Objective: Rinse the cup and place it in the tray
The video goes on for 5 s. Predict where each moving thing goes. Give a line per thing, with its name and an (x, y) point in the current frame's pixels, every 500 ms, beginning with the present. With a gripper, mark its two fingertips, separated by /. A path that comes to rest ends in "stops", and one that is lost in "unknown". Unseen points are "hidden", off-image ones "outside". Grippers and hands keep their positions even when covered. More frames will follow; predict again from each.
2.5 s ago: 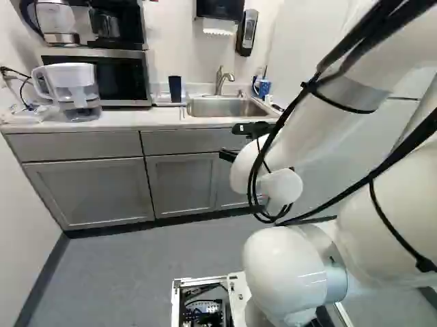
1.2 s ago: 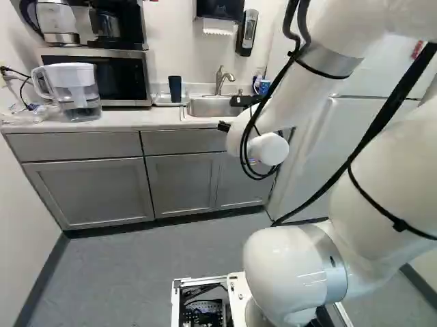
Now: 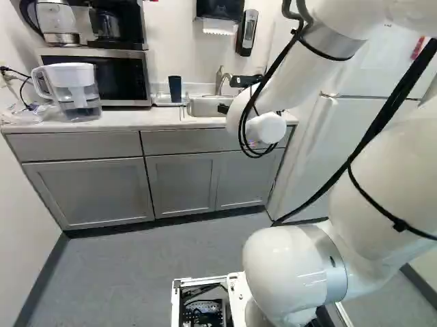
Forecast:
dark blue cup: (175, 89) (175, 89) (175, 89) (175, 89) (175, 89) (175, 89) (175, 89) (175, 89) (178, 89) (187, 90) (195, 90)
robot gripper: (219, 108)/(259, 110) (219, 101)/(259, 103) (219, 93)/(258, 96) (218, 87)/(258, 89) (218, 82)/(258, 84) (218, 77)/(257, 79) (218, 72)/(257, 74) (219, 68)/(257, 70) stops

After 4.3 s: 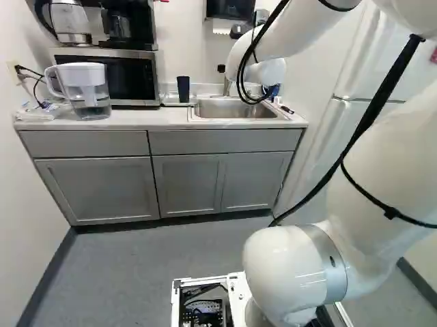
dark blue cup: (183, 89) (192, 90) (201, 91) (208, 93) (215, 94) (213, 96) (207, 97) stops
metal faucet handle: (228, 73) hidden hidden hidden hidden hidden hidden hidden hidden (264, 80) (264, 80)
robot gripper: (219, 68)/(257, 70) (219, 68)/(257, 70) (219, 68)/(257, 70) (219, 68)/(257, 70) (219, 68)/(257, 70) (219, 68)/(257, 70) (219, 68)/(257, 70) (219, 68)/(257, 70) (220, 68)/(258, 70) (224, 68)/(260, 70) (228, 69)/(262, 71)

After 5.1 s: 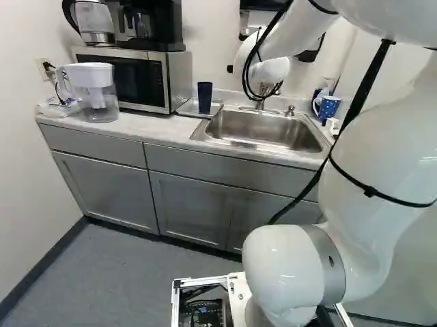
robot gripper: (229, 69)/(262, 71) (231, 71)/(263, 73) (234, 72)/(264, 74) (235, 74)/(265, 76) (237, 74)/(265, 76) (238, 74)/(266, 76) (238, 72)/(266, 74) (238, 70)/(266, 72) (238, 69)/(266, 72) (234, 69)/(263, 72) (231, 71)/(262, 73)

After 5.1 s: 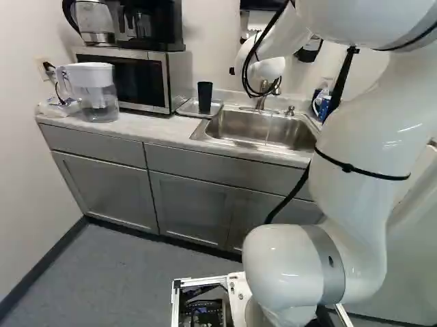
robot gripper: (231, 71)/(262, 74) (231, 76)/(264, 79) (231, 81)/(267, 85) (233, 88)/(269, 93) (235, 96)/(271, 101) (238, 102)/(274, 108) (242, 107)/(277, 113) (243, 108)/(277, 114) (239, 108)/(273, 113) (230, 107)/(264, 113) (219, 107)/(253, 112)

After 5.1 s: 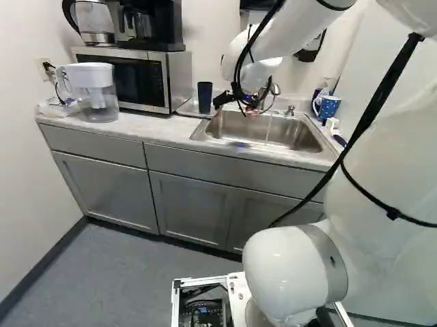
robot gripper: (216, 107)/(251, 112) (205, 106)/(239, 110) (202, 104)/(236, 108) (199, 103)/(233, 106) (197, 101)/(229, 104) (195, 99)/(227, 102) (194, 98)/(225, 101) (194, 97)/(223, 100) (194, 97)/(222, 100) stops

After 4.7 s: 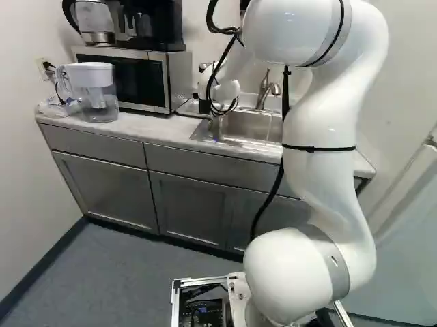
dark blue cup: (205, 97) (205, 97) (208, 98) (210, 93) (213, 87) (218, 85) (223, 85) (228, 86) (230, 86) (232, 86) (234, 88)
robot gripper: (194, 95)/(221, 98) (195, 95)/(221, 97) (200, 95)/(217, 96) (203, 90)/(217, 92) (207, 84)/(221, 86) (211, 82)/(226, 84) (215, 82)/(231, 84) (221, 83)/(236, 84) (223, 83)/(238, 84) (225, 84)/(241, 85) (226, 84)/(242, 86)

